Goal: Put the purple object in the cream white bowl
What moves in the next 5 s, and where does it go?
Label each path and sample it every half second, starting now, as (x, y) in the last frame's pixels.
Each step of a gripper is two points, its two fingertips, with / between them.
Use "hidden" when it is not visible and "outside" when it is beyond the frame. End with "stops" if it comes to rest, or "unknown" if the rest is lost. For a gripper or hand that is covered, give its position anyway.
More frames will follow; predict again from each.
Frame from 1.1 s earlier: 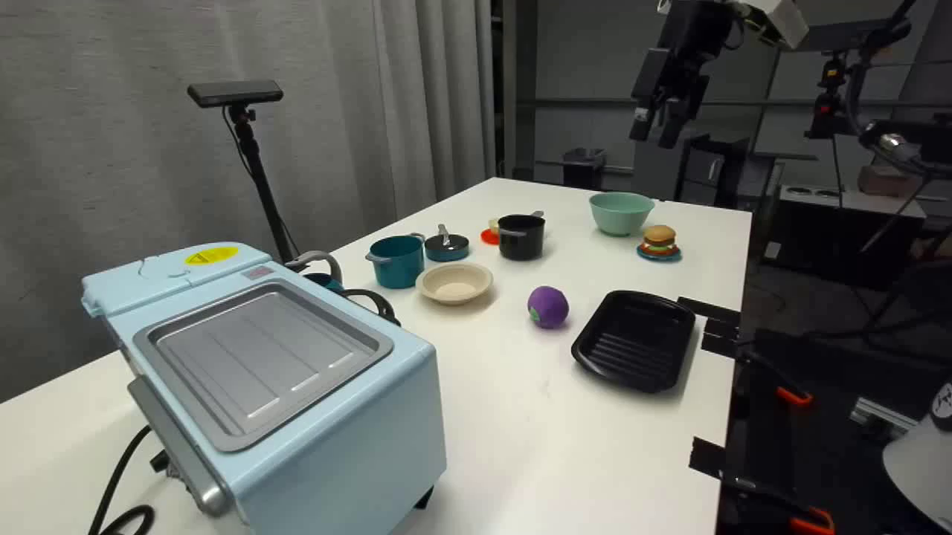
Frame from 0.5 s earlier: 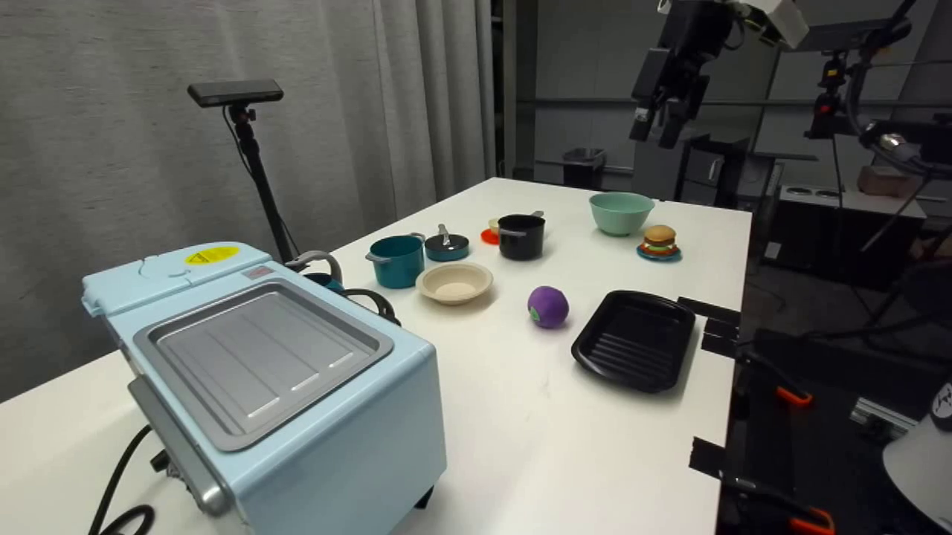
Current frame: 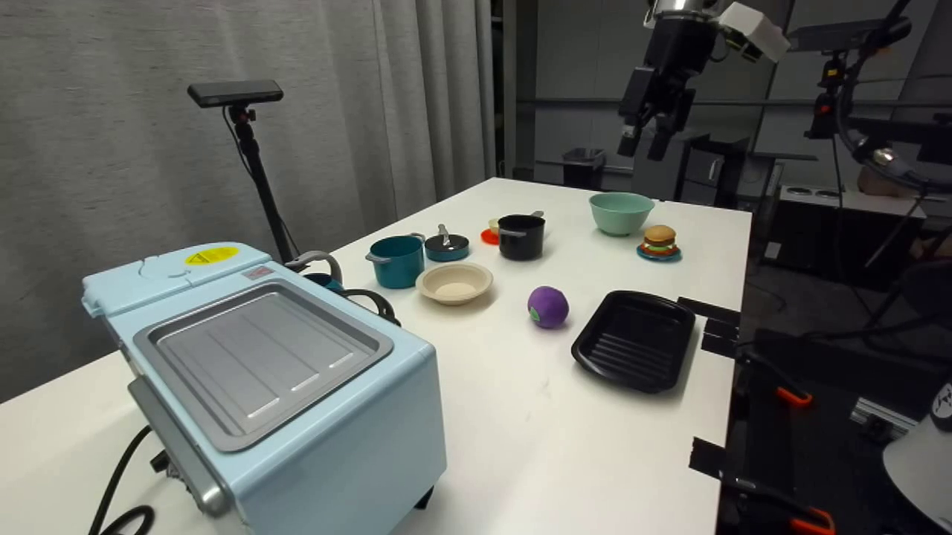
purple plush toy: (547, 308) (547, 308) (547, 308) (547, 308) (546, 308) (542, 306) (510, 284) (477, 263) (451, 244) (460, 247) (472, 272)
gripper: (654, 159)/(627, 156) (622, 226)/(595, 234) (585, 275)/(563, 287) (565, 296)/(545, 311) (563, 297)/(542, 312) (555, 296)/(534, 312) (543, 305)/(532, 312) (504, 297)/(502, 298) (432, 258)/(432, 258) (451, 259)/(451, 259) (462, 283)/(462, 283)

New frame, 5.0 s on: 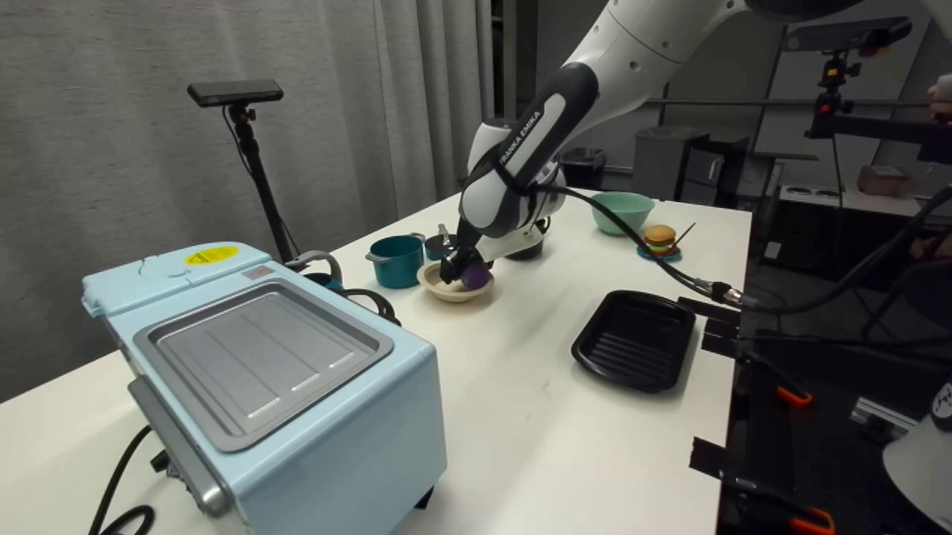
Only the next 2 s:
purple plush toy: (472, 272) (454, 279) (436, 281) stops
cream white bowl: (455, 281) (445, 287) (433, 293) stops
gripper: (462, 283)/(462, 283) (448, 294)/(442, 296) (441, 270)/(416, 279) (428, 232)/(393, 240) (425, 216)/(389, 222)

